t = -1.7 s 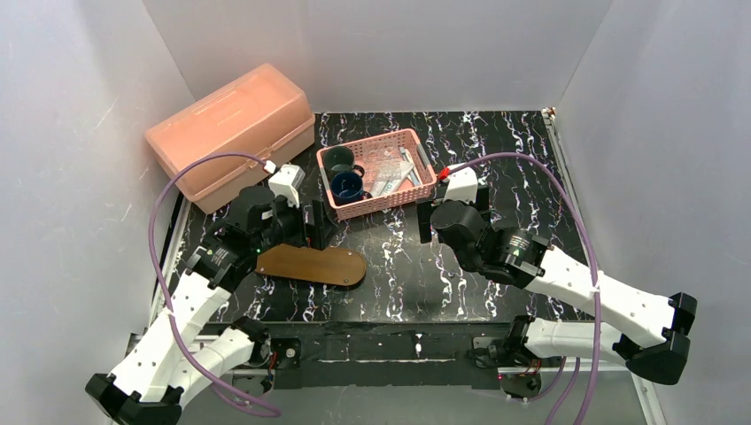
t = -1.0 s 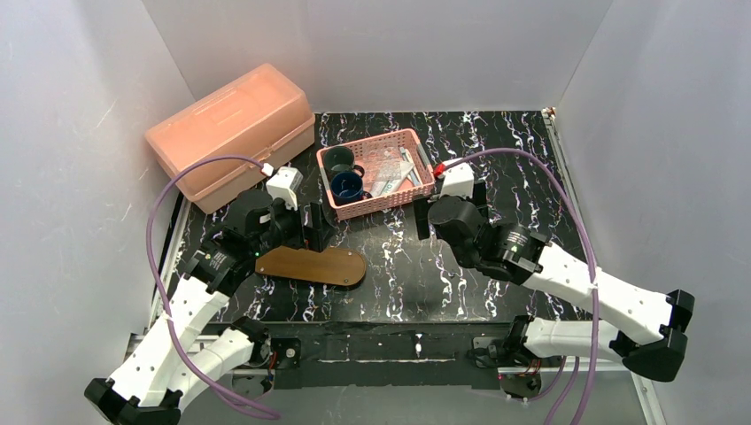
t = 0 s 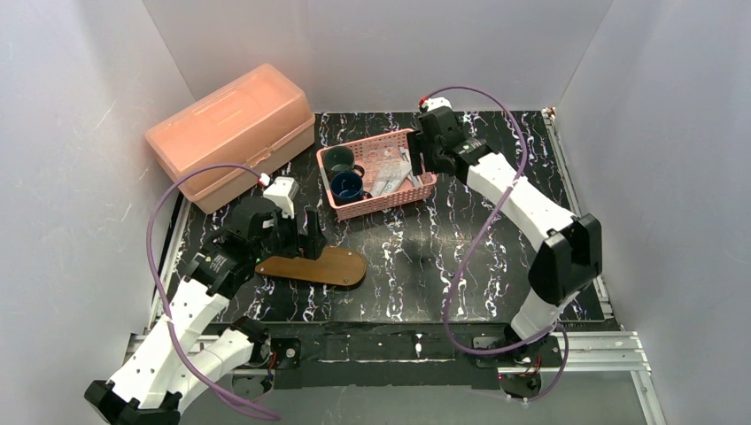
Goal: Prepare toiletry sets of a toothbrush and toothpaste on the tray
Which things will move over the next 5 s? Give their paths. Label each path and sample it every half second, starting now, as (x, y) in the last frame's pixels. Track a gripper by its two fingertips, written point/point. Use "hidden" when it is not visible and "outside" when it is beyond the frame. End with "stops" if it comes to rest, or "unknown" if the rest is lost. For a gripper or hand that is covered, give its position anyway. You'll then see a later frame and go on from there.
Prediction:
pink plastic basket: (377, 174) (377, 174) (377, 174) (377, 174) (378, 176) (383, 183) (389, 188) stops
clear square holder: (386, 166) (386, 166) (386, 166) (386, 166) (388, 168) (395, 176) (401, 182) stops
dark green mug: (339, 163) (339, 163) (339, 163) (339, 163) (341, 163) (348, 167) (354, 173) stops
robot's right gripper: (419, 165)/(450, 159) (420, 159)/(441, 155) (415, 156)/(432, 153) (422, 157)/(429, 156) (426, 162)/(430, 161) (435, 175)/(439, 175) (439, 183)/(444, 183) (438, 175)/(459, 173) (422, 207)/(443, 204) (391, 251)/(412, 246) (367, 269)/(387, 263)

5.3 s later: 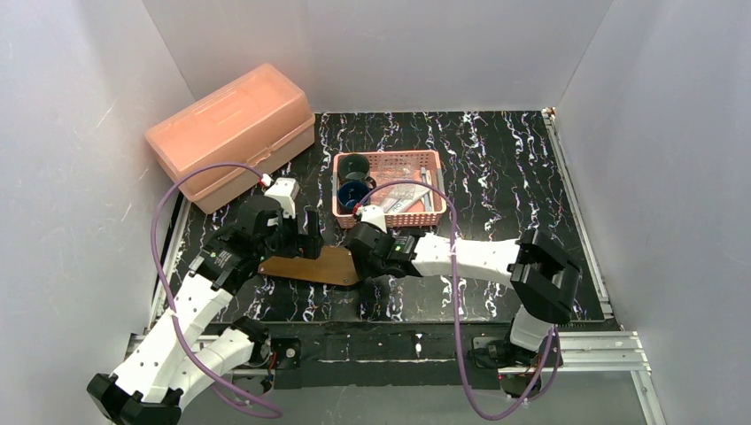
oval wooden tray: (310, 265) (310, 265) (310, 265) (310, 265) (315, 264) (317, 264) (317, 264) (317, 264) (317, 264) (320, 264) (336, 265)
robot's right gripper: (361, 269)/(381, 263) (360, 270)/(377, 266) (363, 268)/(375, 265) (368, 266)/(376, 263) (379, 265)/(387, 263) (387, 264)/(396, 262) (374, 265)/(383, 263) (372, 266)/(381, 264) (374, 265)/(383, 263) (379, 263)/(387, 261) (400, 264)/(409, 262)

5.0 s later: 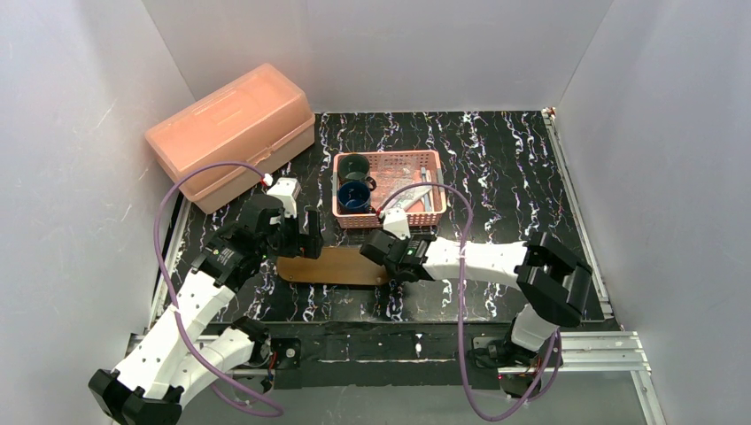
oval wooden tray: (336, 265) (352, 267) (352, 267) (352, 267) (352, 267) (353, 267) (361, 267) (371, 269) (380, 270) stops
robot's left gripper: (290, 233)/(323, 240) (290, 233)/(323, 240) (290, 235)/(324, 241) (285, 253)/(320, 254) (287, 264)/(321, 260) (296, 273)/(325, 265) (307, 274)/(330, 266) (320, 282)/(342, 276) (329, 287)/(351, 283) (325, 280)/(353, 276) (314, 252)/(346, 254)
robot's right gripper: (396, 264)/(404, 262) (431, 261)/(440, 260) (429, 259)/(439, 258) (421, 258)/(431, 257) (416, 252)/(426, 251) (419, 252)/(429, 251) (421, 256)/(431, 255) (423, 261)/(433, 260) (425, 260)/(436, 259) (415, 239)/(432, 237) (390, 204)/(411, 201)

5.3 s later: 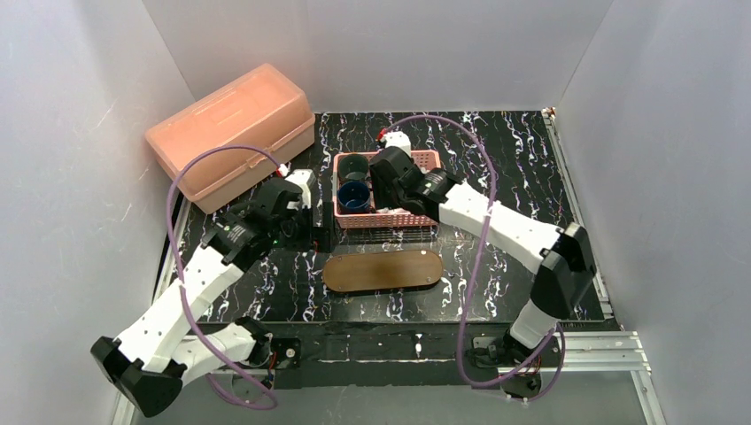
clear square holder: hidden (401, 183) (401, 183) (401, 183) (401, 183) (401, 183) (404, 180) (405, 180) (400, 198) (386, 239) (384, 256)
robot's left gripper: (304, 235)/(338, 241) (295, 230)/(328, 241) (295, 238)/(328, 249) (294, 238)/(327, 249) (294, 238)/(327, 249) (294, 238)/(327, 249) stops
robot's right gripper: (379, 197)/(400, 193) (368, 181)/(387, 178) (382, 170)/(396, 169) (387, 168)/(399, 167) (392, 171)/(403, 170) (396, 173)/(402, 173) (399, 174)/(405, 174) (407, 166)/(413, 167) (401, 186)/(407, 186) (387, 230)/(394, 229) (387, 254)/(394, 253)

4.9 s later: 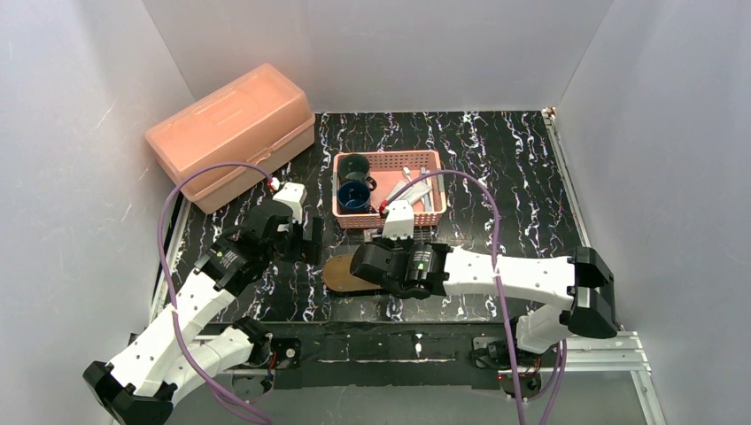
robot's right gripper: (387, 251)/(394, 251) (388, 261)/(395, 261) (382, 261)/(388, 261) (384, 262)/(390, 262) (380, 261)/(395, 260) (375, 240)/(392, 239) (373, 201)/(390, 199) (368, 190)/(384, 187) (365, 195)/(378, 192) (368, 193)/(371, 192) (370, 192)/(373, 191)

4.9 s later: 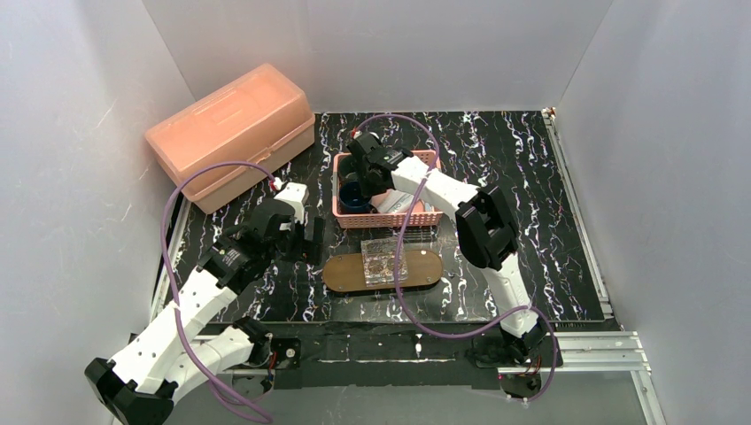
dark blue mug: (356, 197) (363, 177) (397, 192) (428, 220) (440, 253) (436, 258) (431, 257) stops
robot's right gripper: (369, 193)/(372, 192) (378, 167)/(381, 166) (411, 176)/(414, 175) (447, 211)/(451, 210) (455, 246)/(459, 245) (449, 249)/(453, 249) (445, 247)/(448, 247) (444, 249)/(448, 249) (443, 249)/(447, 248) (442, 252)/(447, 251) (435, 247)/(450, 244)

